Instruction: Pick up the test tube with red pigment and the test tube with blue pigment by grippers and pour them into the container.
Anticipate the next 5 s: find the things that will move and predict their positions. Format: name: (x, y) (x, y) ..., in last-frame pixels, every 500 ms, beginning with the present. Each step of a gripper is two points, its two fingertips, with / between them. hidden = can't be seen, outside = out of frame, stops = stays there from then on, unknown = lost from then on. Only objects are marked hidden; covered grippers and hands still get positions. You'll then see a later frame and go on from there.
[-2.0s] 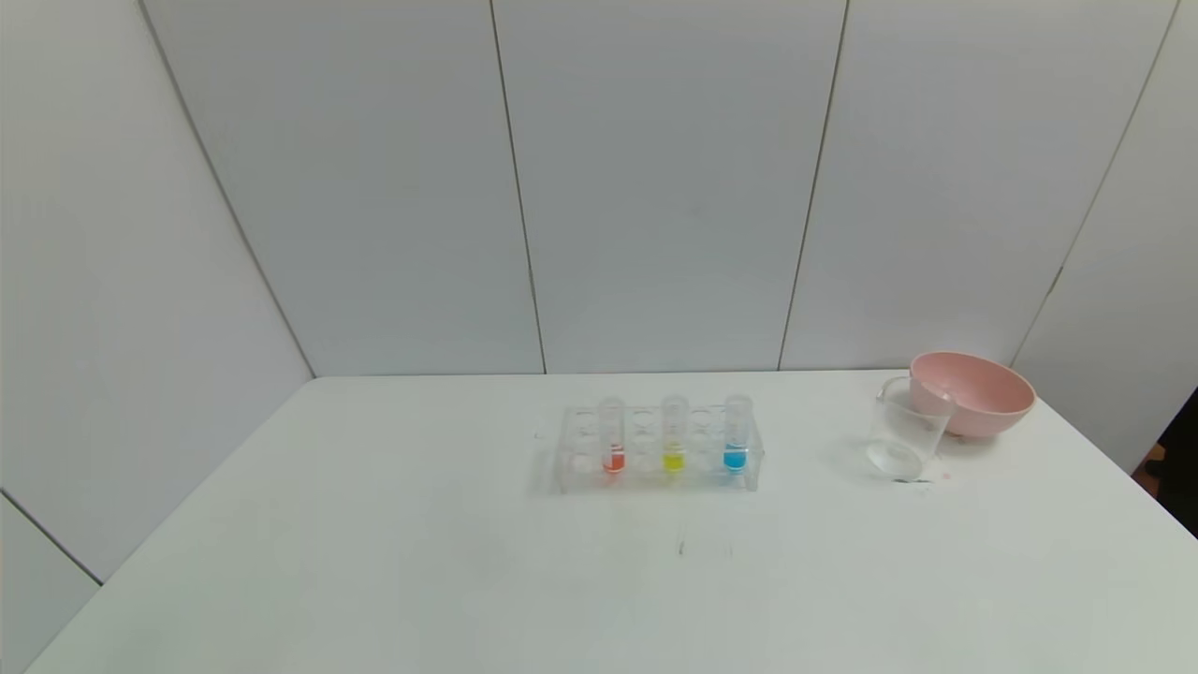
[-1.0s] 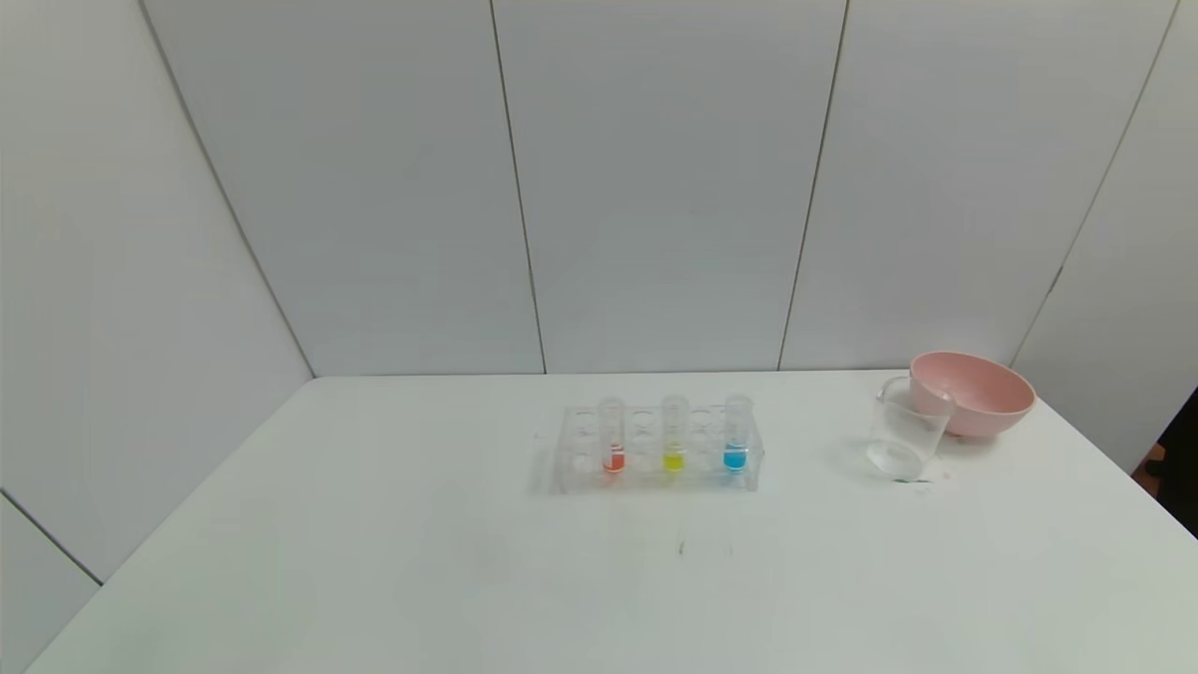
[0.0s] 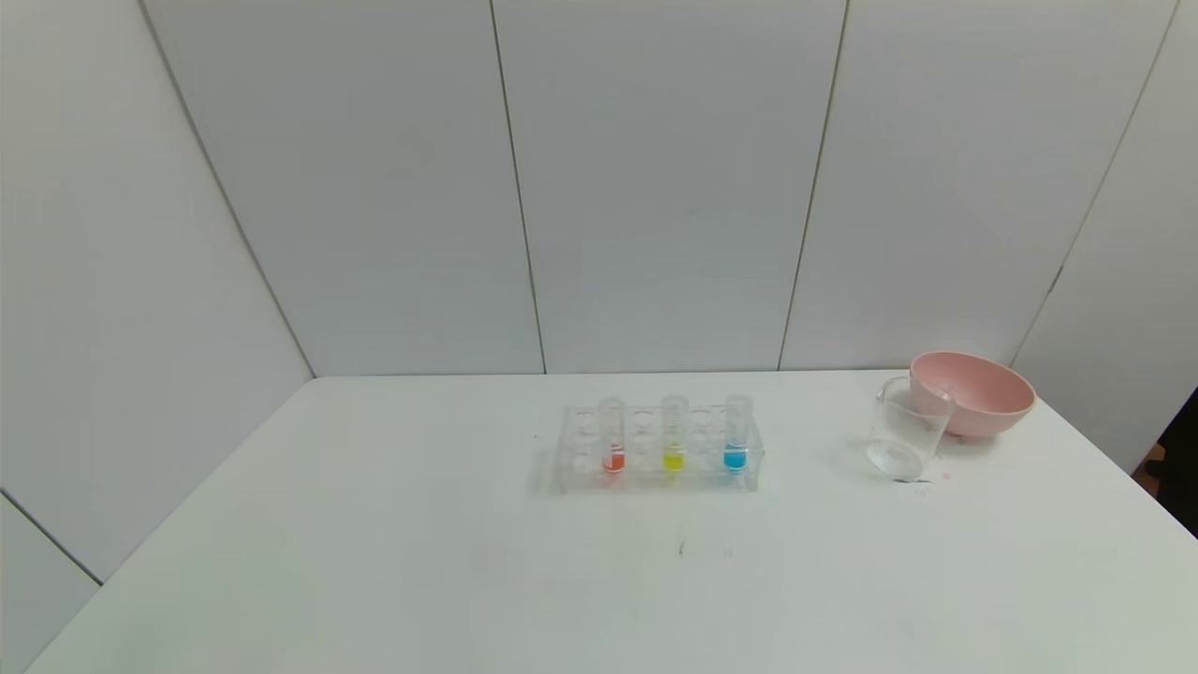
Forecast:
black robot gripper: outside outside outside (842, 403)/(945, 393) (719, 455)/(837, 446) (623, 480)/(737, 471) (568, 473)/(671, 465) (558, 442)/(649, 436) (563, 424)/(646, 420) (573, 417)/(641, 414) (596, 417)/(629, 415)

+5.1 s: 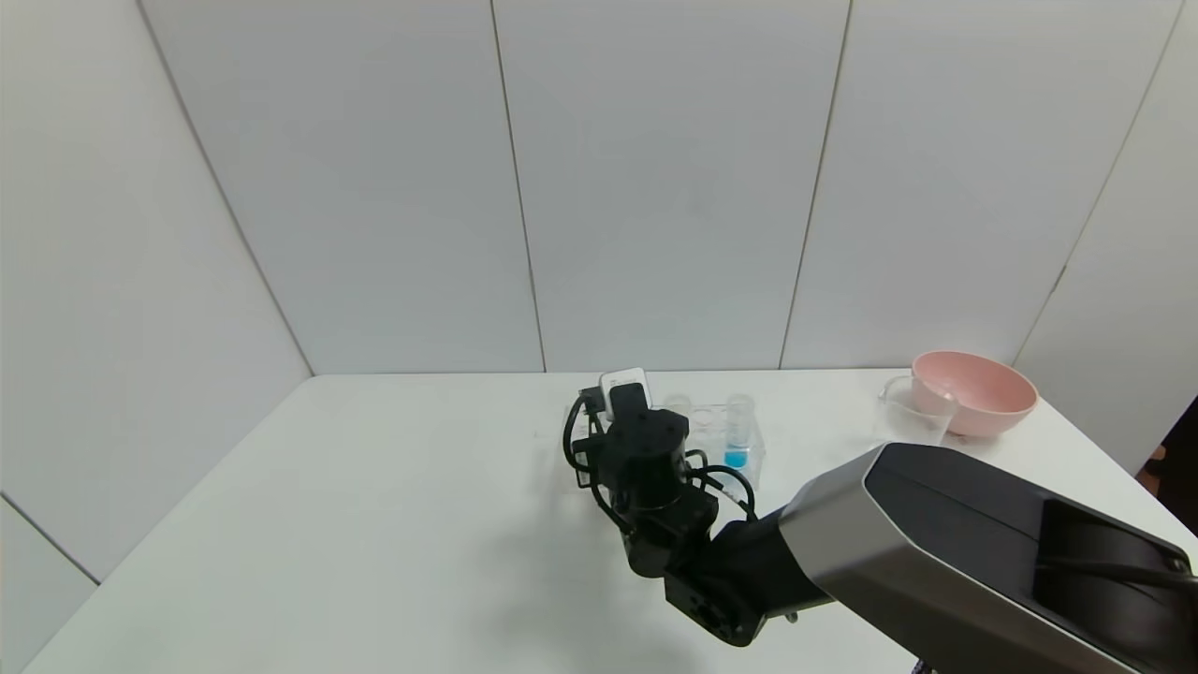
test tube with red pigment: hidden hidden hidden hidden hidden (755, 444) (983, 444) (1095, 405) (1073, 367) (1023, 359) (1014, 368)
black robot gripper: (599, 417)/(627, 416) (598, 405)/(627, 404) (598, 370)/(628, 368) (599, 350)/(631, 348) (619, 374)/(658, 367) (724, 415)/(777, 400) (956, 411)/(1000, 397) (1073, 372)/(1108, 363) (1051, 341)/(1082, 333) (995, 339)/(1024, 328) (980, 354)/(1004, 336)

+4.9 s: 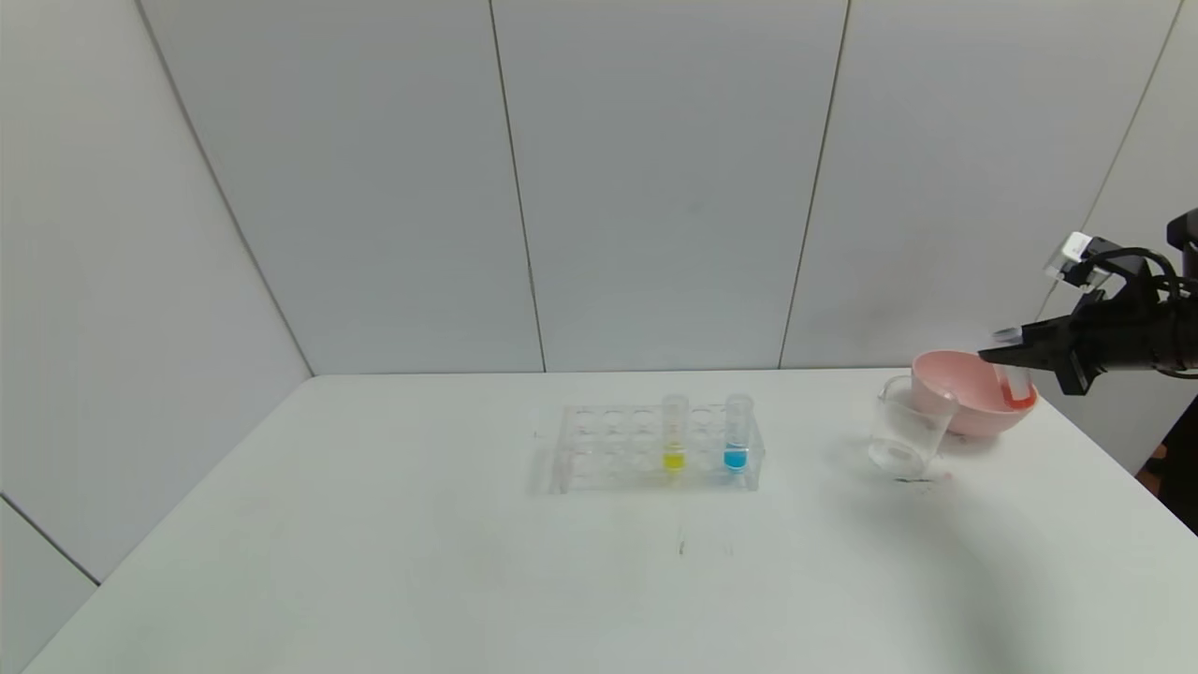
test tube with red pigment: (1013, 369) (1022, 365) (1024, 371) (1014, 386) (1009, 390) (1000, 393) (1003, 390) (1005, 387) (1009, 383) (1015, 375) (1022, 369)
black robot gripper: (979, 354)/(1003, 337) (984, 355)/(1005, 334) (981, 367)/(1000, 343) (973, 384)/(988, 356) (966, 390)/(979, 360) (957, 395)/(970, 365) (962, 396)/(972, 366) (967, 396)/(974, 367) (971, 395)/(977, 365) (974, 391)/(980, 359) (980, 388)/(985, 355)

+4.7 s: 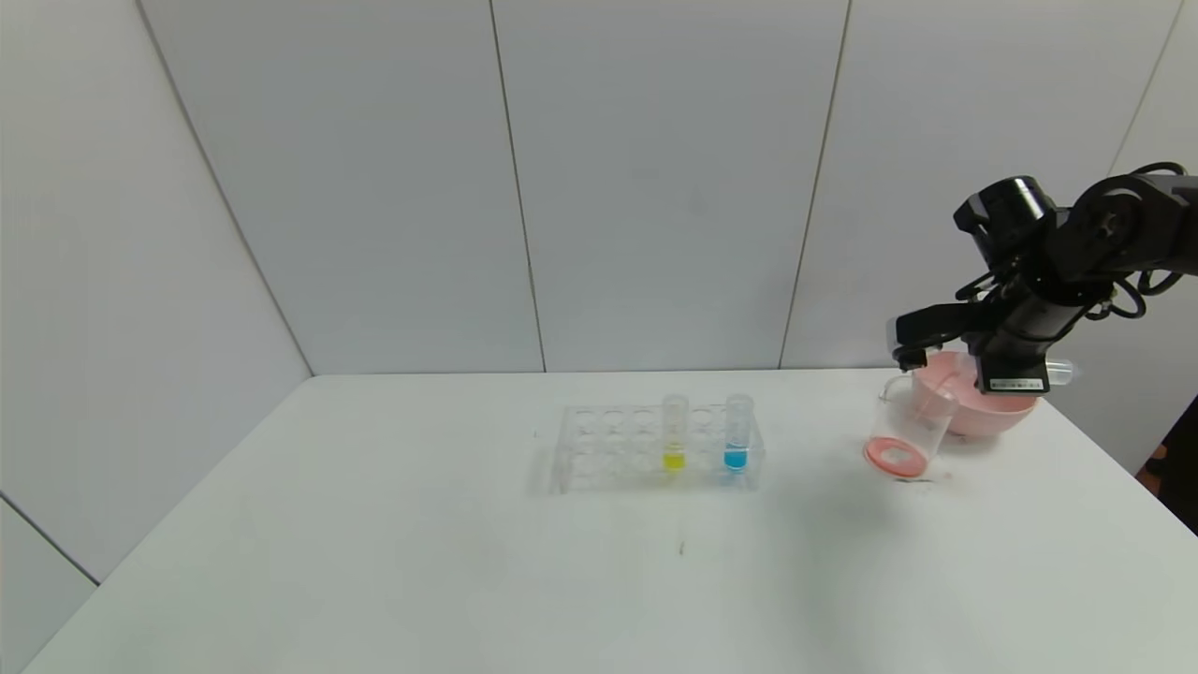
test tube with red pigment: (1016, 373) (1027, 366) (1031, 360) (1034, 355) (1020, 339) (1030, 342) (1039, 345) (1047, 348) (1021, 351) (996, 354) (980, 363)
black robot gripper: (975, 389)/(981, 358) (984, 386)/(988, 352) (988, 381)/(992, 347) (991, 374)/(995, 341) (971, 341)/(986, 311) (993, 332)/(1014, 310) (1014, 323)/(1041, 309) (1032, 315)/(1065, 309) (1009, 319)/(1039, 315) (985, 323)/(1013, 321) (971, 330)/(1005, 328)

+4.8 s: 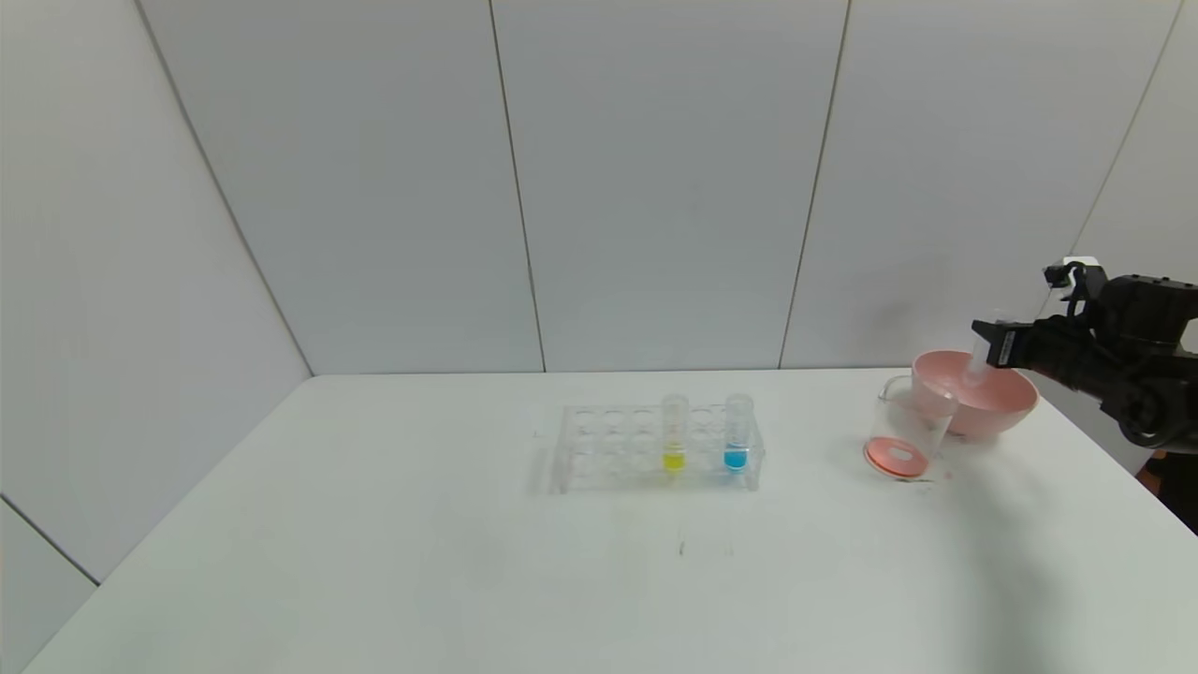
test tube with red pigment: (981, 356) (980, 374) (979, 393) stops
black robot gripper: (971, 326)/(998, 324) (970, 337)/(1016, 334) (968, 349)/(1035, 343) (890, 384)/(971, 379) (799, 422)/(895, 418) (730, 424)/(819, 420) (713, 413)/(794, 411) (707, 401)/(785, 400) (704, 391)/(783, 389) (705, 391)/(784, 390) (705, 400)/(777, 399)

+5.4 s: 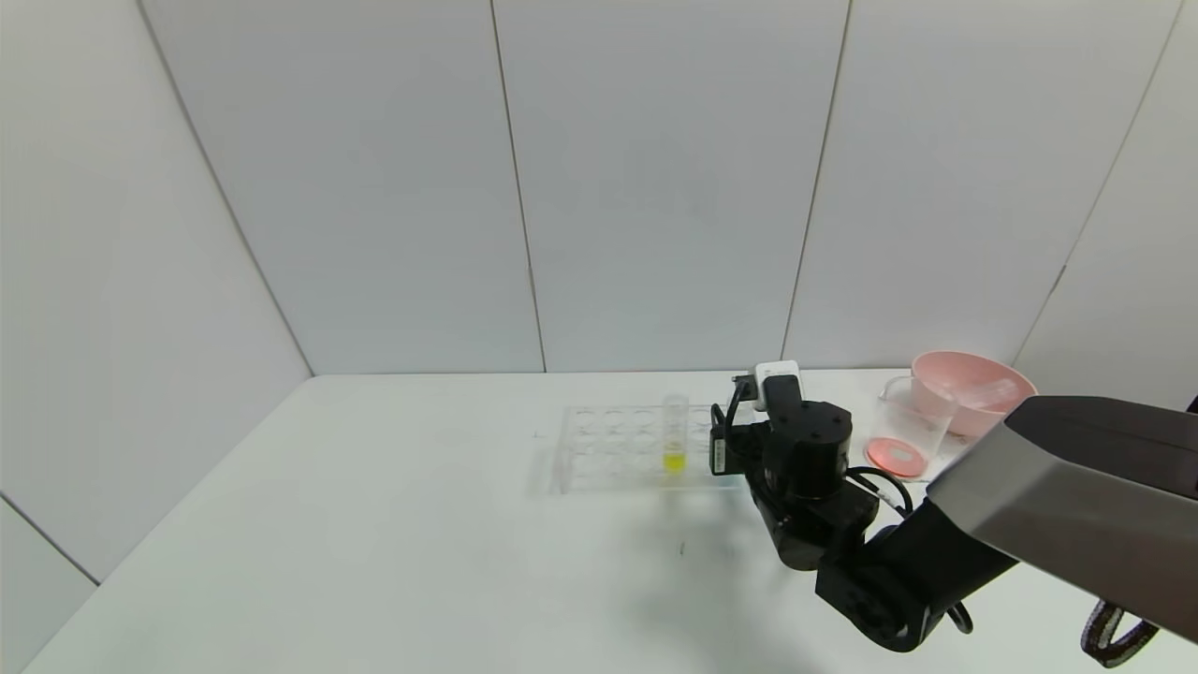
test tube with blue pigment: (737, 436) hidden hidden hidden hidden (795, 391) (936, 408) (1072, 403) (1084, 382) (1052, 378) (1028, 369)
black robot gripper: (715, 404)/(766, 404) (723, 406)/(752, 406) (726, 386)/(757, 386) (734, 354)/(767, 354) (745, 343)/(781, 343) (775, 353)/(818, 351) (910, 372)/(955, 368) (1047, 368)/(1081, 360) (1058, 349)/(1091, 342) (1019, 353)/(1049, 342) (990, 346)/(1016, 331)

